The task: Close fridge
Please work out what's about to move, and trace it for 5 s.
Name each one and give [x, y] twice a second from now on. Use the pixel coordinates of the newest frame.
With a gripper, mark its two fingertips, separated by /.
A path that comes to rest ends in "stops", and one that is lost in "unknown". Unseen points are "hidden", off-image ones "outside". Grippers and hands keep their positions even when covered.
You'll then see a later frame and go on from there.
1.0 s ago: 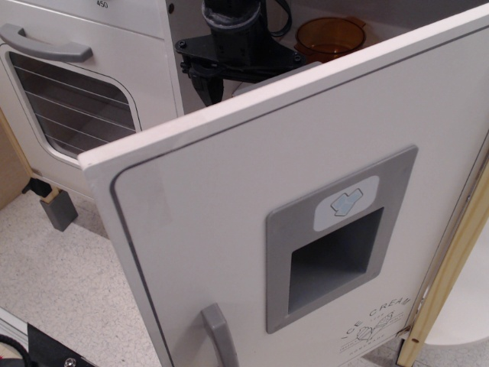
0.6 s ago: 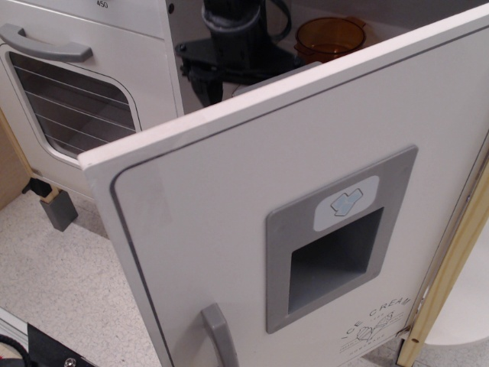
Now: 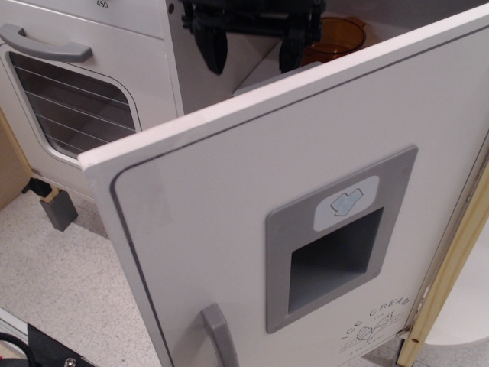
white toy fridge door: [296, 216] [296, 216] [296, 216] [296, 216] [297, 216] [286, 199] [277, 174] [279, 165] [280, 161] stops
black robot gripper: [219, 74]/[287, 77] [233, 58]/[311, 74] [264, 22]/[351, 38] [283, 21]/[373, 40] [300, 28]/[390, 50] [294, 12]/[385, 35] [269, 0]/[361, 8] [249, 0]/[342, 14] [235, 34]/[328, 61] [232, 140]/[317, 176] [231, 163]/[309, 191]

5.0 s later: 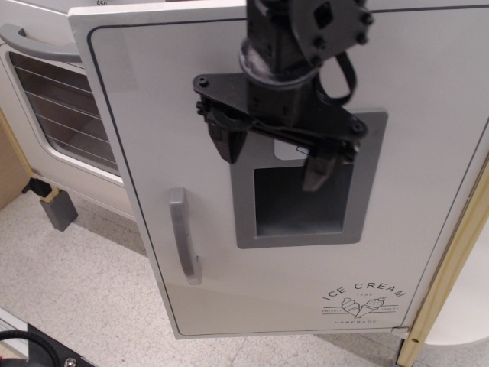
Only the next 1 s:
white toy fridge door: [280, 161] [299, 143] [319, 128]
black robot gripper: [231, 163]/[309, 191] [230, 135]/[302, 152] [225, 109]/[290, 115]

